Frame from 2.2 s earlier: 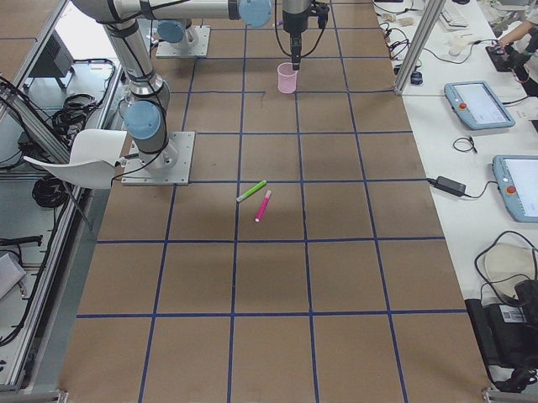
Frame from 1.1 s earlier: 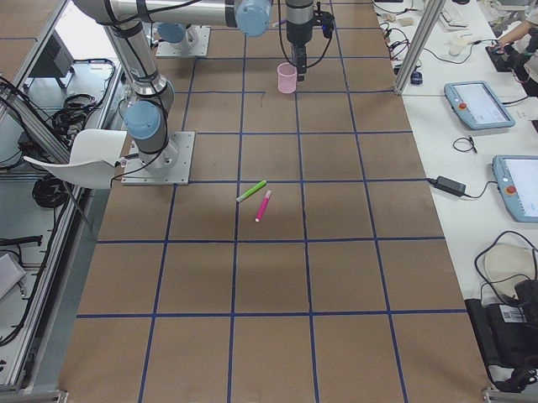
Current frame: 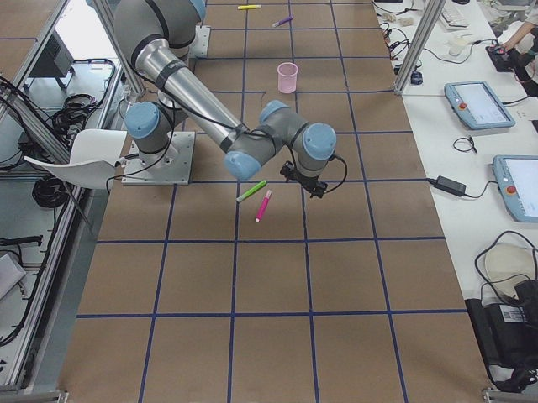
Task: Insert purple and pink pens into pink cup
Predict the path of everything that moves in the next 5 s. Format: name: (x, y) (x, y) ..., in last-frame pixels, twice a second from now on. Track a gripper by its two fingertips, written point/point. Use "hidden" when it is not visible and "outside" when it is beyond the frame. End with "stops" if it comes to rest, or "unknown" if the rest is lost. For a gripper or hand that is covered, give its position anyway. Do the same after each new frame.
pink pen: (263, 206) hidden hidden hidden hidden hidden hidden (289, 148) (292, 100) (292, 62) (288, 60)
robot's left gripper: outside outside outside (285, 2)/(293, 8) (284, 11)/(292, 19) (283, 15)/(292, 23) (285, 19)/(291, 24) (287, 22)/(290, 24) (291, 18)/(292, 19) (298, 6)/(300, 7) (300, 4)/(302, 5)
robot's right gripper: (290, 179)/(312, 193) (278, 205)/(302, 212) (256, 212)/(279, 218) (255, 212)/(275, 218) (258, 213)/(271, 216) (260, 214)/(265, 215) (266, 206)/(271, 207) (286, 155)/(291, 157) (293, 99)/(298, 101) (292, 63)/(297, 64) (286, 56)/(290, 56)

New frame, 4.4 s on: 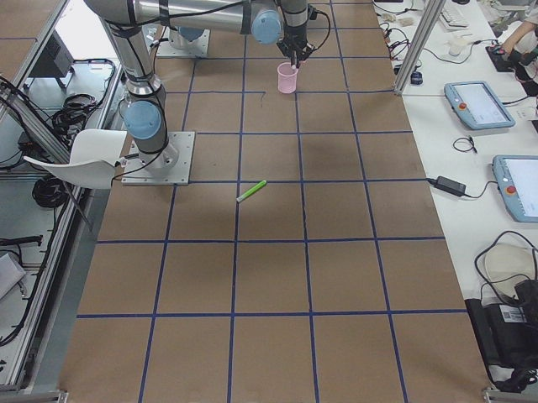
pink pen: (293, 62) (289, 61) (286, 61) (286, 71) (286, 74) stops
purple pen: hidden hidden hidden (295, 4) (302, 9) (310, 15) (313, 23) (306, 38) (299, 52) (297, 54) (295, 57)
robot's left gripper: (297, 8)/(299, 9) (300, 4)/(302, 5) (301, 4)/(302, 5) (301, 4)/(302, 5) (302, 3)/(304, 5) (312, 4)/(313, 5) (324, 18)/(325, 20) (315, 37)/(317, 38) (308, 46)/(310, 47) (305, 47)/(307, 48) (302, 51)/(304, 53)
robot's right gripper: (294, 69)/(298, 70) (288, 56)/(292, 56) (282, 61)/(286, 61) (280, 68)/(285, 68) (280, 62)/(296, 61) (290, 54)/(310, 57) (291, 47)/(304, 60) (290, 49)/(291, 64) (291, 46)/(287, 62) stops

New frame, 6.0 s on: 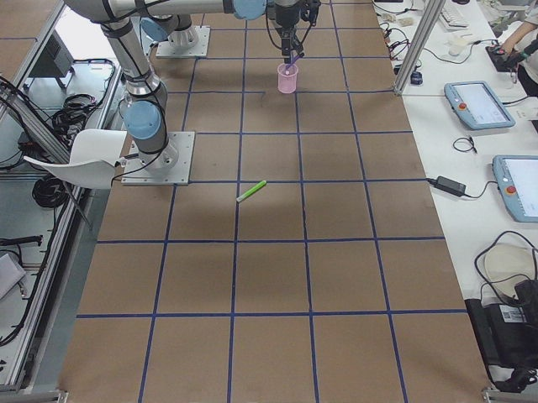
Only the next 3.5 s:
robot's left gripper: (300, 55)/(301, 57) (298, 57)/(301, 60) (297, 52)/(302, 59) (302, 34)/(309, 44) (299, 7)/(304, 17) outside outside outside

